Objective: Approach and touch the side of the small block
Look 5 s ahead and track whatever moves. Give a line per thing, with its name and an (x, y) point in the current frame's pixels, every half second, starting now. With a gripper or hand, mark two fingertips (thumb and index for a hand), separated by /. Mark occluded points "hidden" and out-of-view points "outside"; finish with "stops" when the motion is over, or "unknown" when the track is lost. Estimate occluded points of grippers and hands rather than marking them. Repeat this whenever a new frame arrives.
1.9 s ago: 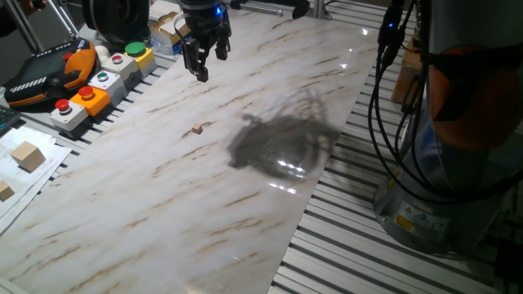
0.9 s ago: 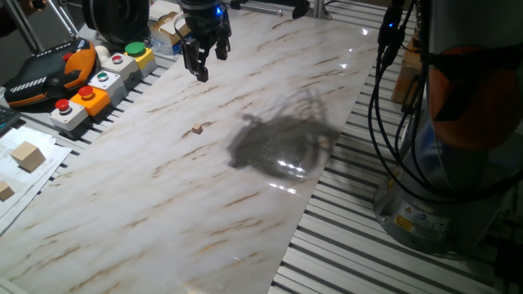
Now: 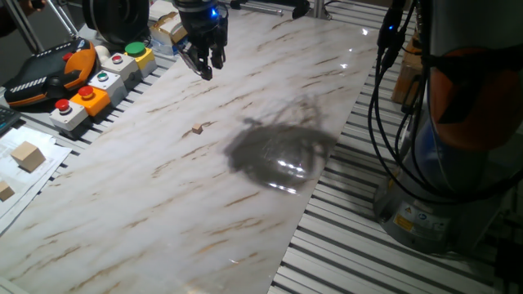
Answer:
human hand: outside outside outside outside outside outside (20, 26)/(29, 18) (25, 24)/(35, 21) (26, 24)/(38, 24) (25, 19)/(38, 19) (25, 15)/(38, 16)
gripper: (208, 77)/(217, 68) (213, 75)/(213, 74) (211, 80)/(211, 80) (212, 93)/(212, 93) (211, 103)/(211, 103) (211, 110)/(211, 110) (211, 115)/(211, 115) stops

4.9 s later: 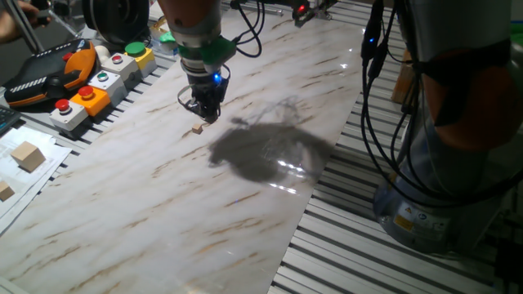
gripper: (211, 119)/(211, 119) (211, 119)/(211, 119) (209, 117)/(209, 117) (205, 122)/(205, 122) (203, 127)/(203, 127) (203, 131)/(203, 131) (202, 133)/(202, 133) (202, 132)/(202, 132) (202, 132)/(202, 132) (200, 131)/(200, 131) (197, 127)/(197, 127)

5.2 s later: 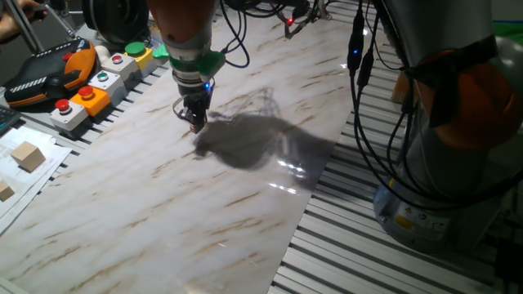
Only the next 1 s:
gripper: (198, 126)/(198, 126) (204, 119)/(204, 119) (213, 115)/(213, 115)

